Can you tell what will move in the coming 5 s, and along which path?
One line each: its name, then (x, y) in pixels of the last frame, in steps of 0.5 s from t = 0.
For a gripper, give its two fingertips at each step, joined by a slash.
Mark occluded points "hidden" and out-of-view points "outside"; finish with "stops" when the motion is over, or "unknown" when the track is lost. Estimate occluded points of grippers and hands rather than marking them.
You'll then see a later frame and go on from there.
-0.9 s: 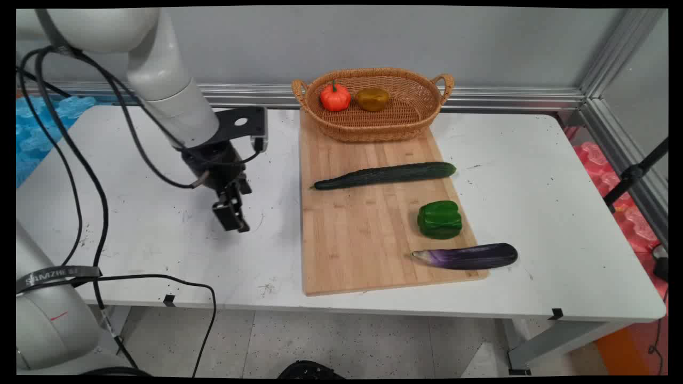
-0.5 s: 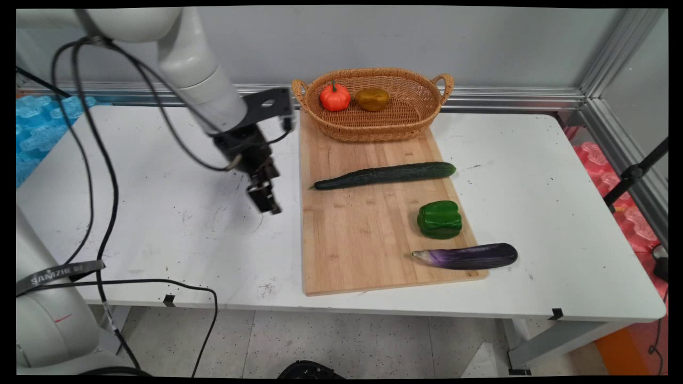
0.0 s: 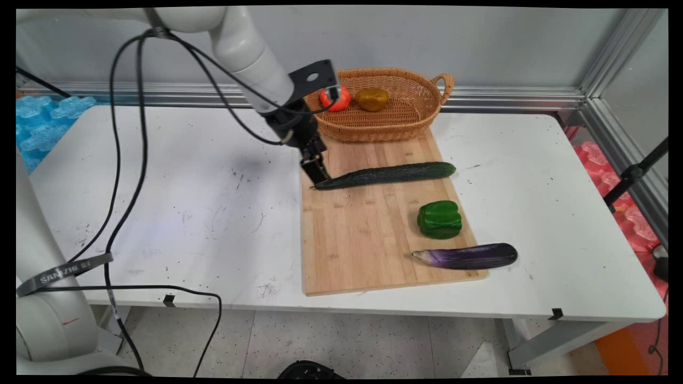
long green cucumber: (385, 174) (385, 174) (385, 174) (385, 174) (387, 173) (391, 169) (401, 142) (407, 113) (406, 94) (398, 96) (390, 99)
black robot gripper: (326, 183)/(321, 150) (351, 176)/(346, 145) (369, 182)/(362, 150) (381, 186)/(375, 158) (386, 185)/(381, 165) (390, 178)/(386, 164) (399, 151)/(395, 137) (405, 122)/(401, 108) (403, 102)/(400, 89) (395, 104)/(392, 92) (389, 107)/(386, 94)

